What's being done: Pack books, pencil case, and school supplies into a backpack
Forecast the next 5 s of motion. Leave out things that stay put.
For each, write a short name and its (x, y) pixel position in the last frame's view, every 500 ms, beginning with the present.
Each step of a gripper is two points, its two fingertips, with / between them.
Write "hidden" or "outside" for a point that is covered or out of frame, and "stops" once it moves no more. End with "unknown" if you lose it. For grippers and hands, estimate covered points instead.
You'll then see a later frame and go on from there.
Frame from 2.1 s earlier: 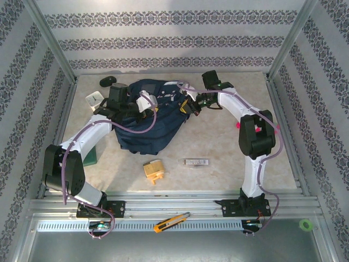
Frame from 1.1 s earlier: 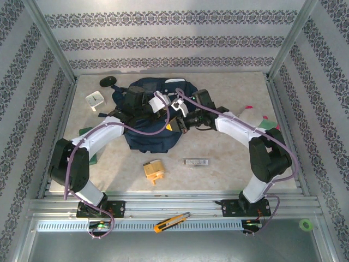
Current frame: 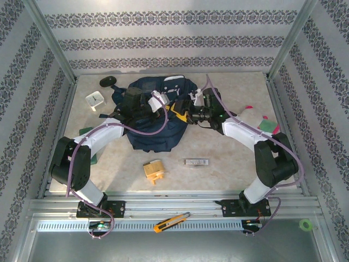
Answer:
navy blue backpack: (155, 111) (155, 111) (156, 112) (156, 112) (156, 112) (156, 112) (158, 113) (162, 114) (164, 115) (166, 116) (168, 118)
robot's left gripper: (169, 106)/(169, 106) (167, 105)/(169, 108) (146, 111)/(153, 114) (155, 131)/(163, 130) (159, 131)/(165, 130) (163, 128)/(163, 128) (148, 130)/(148, 130) (144, 129)/(145, 129) (149, 131)/(149, 131) (151, 132)/(151, 132) (142, 126)/(142, 126)
robot's right gripper: (172, 108)/(177, 113) (170, 107)/(170, 107) (169, 111)/(169, 111) (169, 111)/(169, 111) (168, 111)/(168, 111) (167, 112)/(167, 112) (174, 107)/(174, 107) (185, 100)/(187, 104) (172, 125)/(179, 116) (159, 132)/(160, 123) (168, 120)/(168, 120)

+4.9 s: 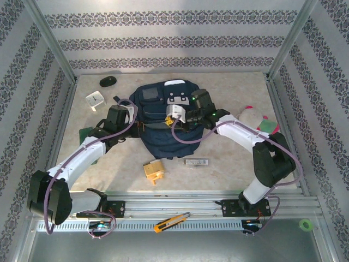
robot's left gripper: (142, 127)/(142, 127) (139, 116)/(139, 116) (132, 105)/(137, 105) (117, 106)/(127, 105) (131, 112)/(141, 123) (158, 85)/(163, 100) (163, 89)/(163, 90) (161, 86)/(162, 87) stops
robot's right gripper: (166, 121)/(166, 121) (174, 110)/(174, 110) (174, 100)/(174, 100) (171, 92)/(171, 92) (168, 94)/(168, 94) (166, 97)/(166, 97) (175, 106)/(178, 94) (170, 172)/(172, 155) (159, 177)/(158, 161) (150, 178)/(147, 162) (149, 177)/(145, 162)

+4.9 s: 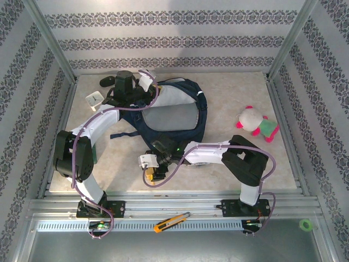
orange pencil sharpener: (154, 171) (154, 171) (156, 171) (159, 151) (163, 132) (166, 112) (166, 112) (160, 111) stops
robot's right gripper: (149, 177)/(146, 161) (148, 176)/(145, 163) (150, 176)/(148, 164) (158, 154)/(158, 141) (166, 112)/(175, 105) (170, 106)/(183, 103) (172, 112)/(182, 115) (163, 108)/(169, 110) (164, 113)/(173, 116) (186, 149)/(197, 155) (193, 164)/(206, 172)

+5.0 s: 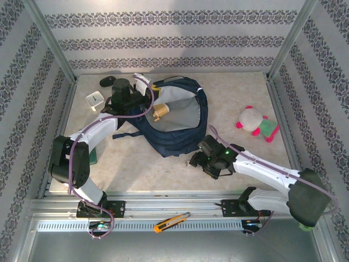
dark green pencil case: (88, 147) (88, 147) (88, 147) (88, 147) (88, 147) (88, 147) (88, 147) (88, 147) (88, 147) (93, 143) (116, 127)
robot's left gripper: (160, 88)/(161, 89) (161, 88)/(162, 89) (161, 89)/(161, 89) (160, 93)/(161, 94) (163, 101)/(164, 102) (162, 102)/(163, 104) (100, 116)/(117, 114) (74, 152)/(93, 143) (80, 155)/(97, 148) (85, 150)/(97, 145) (101, 126)/(113, 121)
robot's right gripper: (193, 164)/(206, 173) (193, 157)/(207, 165) (192, 155)/(206, 162) (180, 135)/(193, 139) (169, 114)/(179, 98) (171, 99)/(171, 99) (170, 99)/(170, 99) (167, 99)/(168, 99) (165, 100)/(166, 100) (165, 101)/(165, 100) (166, 97)/(167, 97)

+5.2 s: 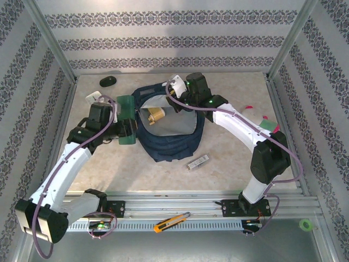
dark green pencil case: (127, 120) (155, 130) (164, 132) (166, 133) (166, 133) (167, 132) (168, 130) (168, 129) (169, 126) (170, 122) hidden
robot's left gripper: (123, 128)/(135, 126) (150, 144)/(162, 143) (161, 136)/(176, 135) (154, 139)/(168, 141) (153, 141)/(161, 153) (163, 133)/(168, 141) (166, 122)/(174, 133) (161, 129)/(164, 146) (163, 128)/(167, 140) (161, 117)/(169, 131) (136, 115)/(150, 122)
robot's right gripper: (167, 96)/(167, 96) (166, 92)/(166, 92) (164, 94)/(165, 94) (165, 95)/(166, 95) (167, 95)/(167, 95) (166, 95)/(167, 95) (167, 95)/(168, 94) (168, 95)/(168, 95) (168, 96)/(168, 95) (169, 100)/(170, 99) (168, 110)/(174, 104)

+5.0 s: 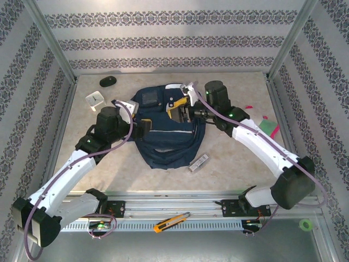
robot's left gripper: (136, 115)/(150, 121) (135, 126)/(148, 126) (146, 133)/(147, 133) (155, 131)/(156, 131) (153, 137)/(162, 135) (128, 112)/(140, 117) (138, 112)/(142, 124) (139, 121)/(139, 126) (138, 126)/(138, 127) (137, 126)/(138, 130) (139, 131)/(139, 131)
robot's right gripper: (168, 110)/(174, 104) (188, 117)/(197, 117) (188, 130)/(193, 133) (194, 115)/(199, 117) (183, 120)/(189, 121) (185, 129)/(191, 131) (188, 120)/(194, 121) (191, 130)/(197, 130) (178, 137)/(185, 134) (166, 149)/(171, 141) (167, 147)/(173, 140)

